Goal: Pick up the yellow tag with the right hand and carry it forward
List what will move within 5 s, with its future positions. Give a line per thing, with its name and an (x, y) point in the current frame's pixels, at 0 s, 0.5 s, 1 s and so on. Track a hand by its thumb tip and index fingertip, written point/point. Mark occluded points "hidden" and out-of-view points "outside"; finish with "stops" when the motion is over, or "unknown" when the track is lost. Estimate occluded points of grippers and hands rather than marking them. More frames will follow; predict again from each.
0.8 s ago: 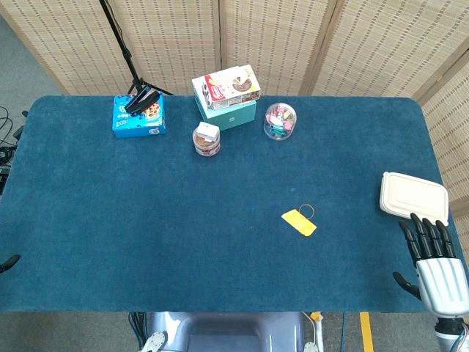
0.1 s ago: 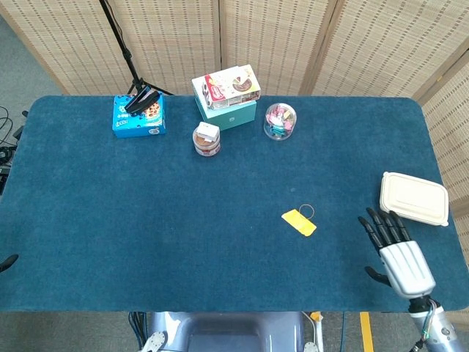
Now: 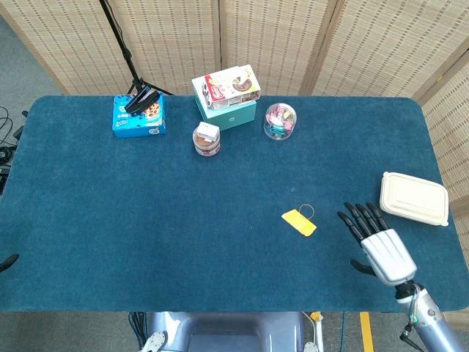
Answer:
yellow tag: (299, 223) (299, 223) (299, 223) (299, 223) (298, 222) (296, 220) (295, 220) (295, 221) (294, 220) (290, 219) (264, 187)
right robot hand: (351, 261)/(338, 213) (330, 248)/(309, 207) (313, 237)/(286, 201) (312, 231)/(285, 198) (307, 227)/(280, 192) (302, 224)/(276, 191) (298, 223)/(281, 200) (299, 225)/(292, 216) (296, 222)/(291, 215) (290, 216)/(286, 211) (262, 183)/(256, 175)

